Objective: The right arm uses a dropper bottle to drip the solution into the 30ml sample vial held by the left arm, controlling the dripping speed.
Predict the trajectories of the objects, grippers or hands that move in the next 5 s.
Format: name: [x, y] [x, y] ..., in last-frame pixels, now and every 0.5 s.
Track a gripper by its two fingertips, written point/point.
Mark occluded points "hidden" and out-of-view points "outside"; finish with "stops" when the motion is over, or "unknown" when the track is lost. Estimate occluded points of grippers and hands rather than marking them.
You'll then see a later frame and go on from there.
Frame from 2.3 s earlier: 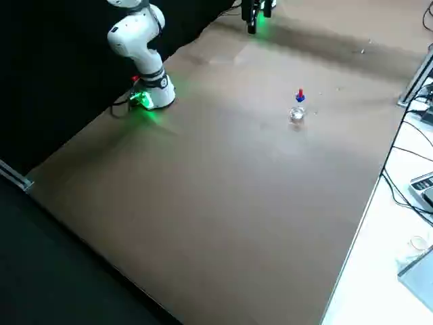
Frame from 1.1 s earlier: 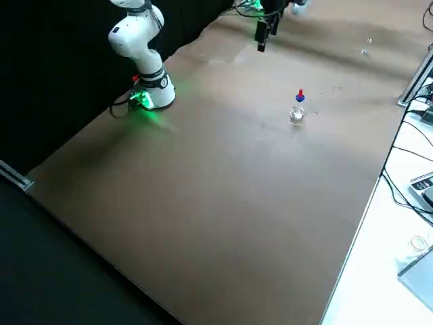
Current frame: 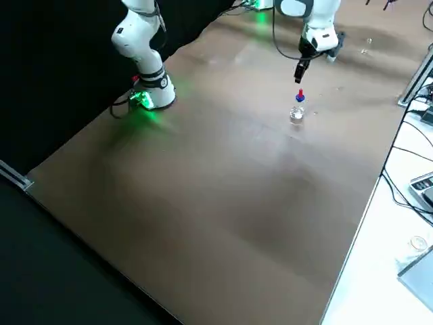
left gripper: [297, 83]/[301, 76] [299, 87]/[301, 82] [300, 91]/[302, 87] [300, 93]/[302, 89] stops
right gripper: [366, 5]/[384, 10] [361, 17]/[378, 23] [356, 29]/[372, 36] [356, 35]/[372, 41] [356, 41]/[373, 46] [357, 46]/[374, 49] [360, 43]/[378, 46] [362, 41]/[381, 43] [361, 41]/[380, 43] stops

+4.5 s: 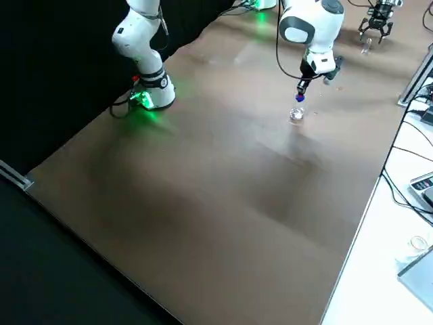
dropper with red bulb: [300, 100] [300, 99] [301, 93] [301, 87] [302, 83] [303, 79] [304, 76] [306, 74] [308, 70] [311, 62] [314, 55]
small clear sample vial: [367, 47] [367, 47] [367, 47] [367, 47] [365, 46] [364, 46] [363, 46] [363, 46] [361, 46] [356, 45] [350, 43]
left gripper: [300, 95]/[301, 92] [301, 94]/[302, 91] [301, 87]/[303, 85] [302, 81]/[303, 78] [302, 77]/[304, 74] [303, 73]/[305, 70] [305, 70]/[306, 67] [306, 68]/[308, 65] [308, 64]/[310, 61] [311, 57]/[313, 54] [314, 50]/[316, 47]
right gripper: [360, 41]/[379, 43] [359, 41]/[378, 45] [357, 42]/[375, 46] [355, 43]/[373, 47] [355, 44]/[370, 48] [357, 46]/[367, 49] [357, 47]/[365, 50] [357, 47]/[365, 50] [356, 47]/[363, 50] [350, 47]/[357, 50] [344, 47]/[351, 50]

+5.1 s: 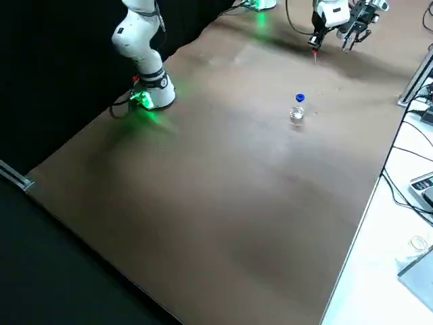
dropper with red bulb: [315, 54] [317, 48] [319, 42] [320, 35] [320, 29] [321, 28] [322, 26] [323, 27] [323, 29] stops
small clear sample vial: [349, 43] [340, 44] [331, 44] [327, 45] stops
left gripper: [314, 49]/[316, 46] [315, 43]/[317, 40] [317, 37]/[319, 34] [318, 30]/[320, 27] [318, 23]/[320, 21] [319, 22]/[321, 19] [320, 20]/[322, 18] [321, 21]/[323, 18] [321, 23]/[323, 20] stops
right gripper: [343, 47]/[350, 50] [334, 48]/[342, 51] [326, 49]/[334, 51] [321, 49]/[329, 51] stops

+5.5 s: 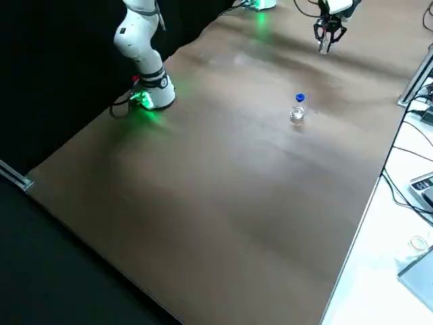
dropper with red bulb: [325, 32] [325, 32] [325, 35] [324, 38] [324, 41] [318, 53] [310, 65] [303, 78] [303, 81] stops
small clear sample vial: [325, 45] [325, 45] [329, 44] [333, 43] [338, 43] [347, 39] [357, 34] [367, 29] [362, 35] [357, 41] [357, 41]
left gripper: [323, 26]/[325, 24] [323, 26]/[325, 24] [322, 29]/[324, 26] [322, 33]/[324, 30] [321, 36]/[323, 33] [316, 47]/[318, 44] [310, 59]/[312, 56] [304, 72]/[306, 69] [304, 74]/[306, 72] stops
right gripper: [320, 50]/[327, 52] [320, 50]/[327, 52] [324, 49]/[331, 51] [328, 48]/[336, 50] [332, 48]/[340, 49] [341, 43]/[349, 45] [351, 38]/[358, 41] [360, 34]/[367, 36] [357, 38]/[364, 40] [352, 43]/[359, 45] [352, 43]/[360, 45]

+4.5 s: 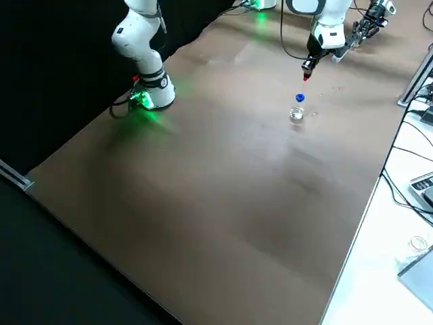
right gripper: [353, 43]/[359, 45] [352, 43]/[360, 45] [351, 44]/[361, 46] [352, 38]/[367, 43] [355, 22]/[368, 30] [357, 13]/[367, 22] outside outside outside outside outside

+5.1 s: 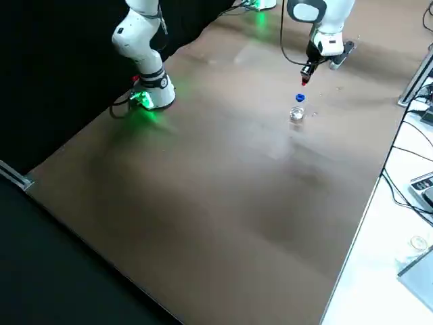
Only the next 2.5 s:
dropper with red bulb: [302, 88] [301, 92] [301, 95] [300, 99] stops
left gripper: [304, 82]/[306, 79] [303, 86]/[305, 83] [304, 87]/[306, 83] [305, 87]/[309, 80] [295, 69]/[304, 58] [282, 46]/[297, 30]

